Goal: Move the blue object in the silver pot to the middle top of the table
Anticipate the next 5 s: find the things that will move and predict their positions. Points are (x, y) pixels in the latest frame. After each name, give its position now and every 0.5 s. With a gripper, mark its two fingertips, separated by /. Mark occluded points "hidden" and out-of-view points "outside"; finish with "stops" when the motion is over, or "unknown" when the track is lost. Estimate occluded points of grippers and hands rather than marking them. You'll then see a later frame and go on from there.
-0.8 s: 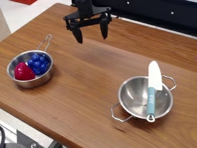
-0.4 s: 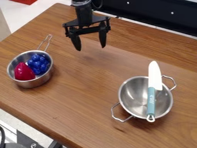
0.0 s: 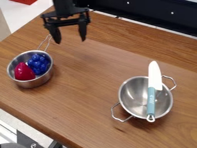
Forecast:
blue toy berry cluster: (38, 64) (38, 64) (38, 64) (38, 64) (38, 64) (38, 64) (37, 64) (36, 64) (34, 64) (32, 61) (31, 57)
black robot gripper: (58, 44)/(83, 41) (33, 51)/(55, 51) (16, 58)/(38, 60) (12, 62)/(35, 64) (12, 64)/(36, 67) (14, 68)/(38, 71) (14, 71)/(38, 75) (15, 73)/(39, 77) (19, 71)/(40, 75) (20, 70)/(40, 74) (21, 67)/(40, 71)

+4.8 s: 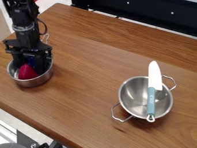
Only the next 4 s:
blue toy berry cluster: (31, 59) (31, 53) (31, 46) (44, 40) (84, 41) (105, 38) (114, 39) stops
black robot gripper: (20, 69)/(40, 74) (21, 63)/(40, 66) (22, 56)/(40, 58) (35, 51)/(54, 52) (75, 52)/(94, 51) (98, 49)/(114, 47) (106, 49)/(123, 47) (101, 47)/(124, 45) (88, 41)/(113, 39)

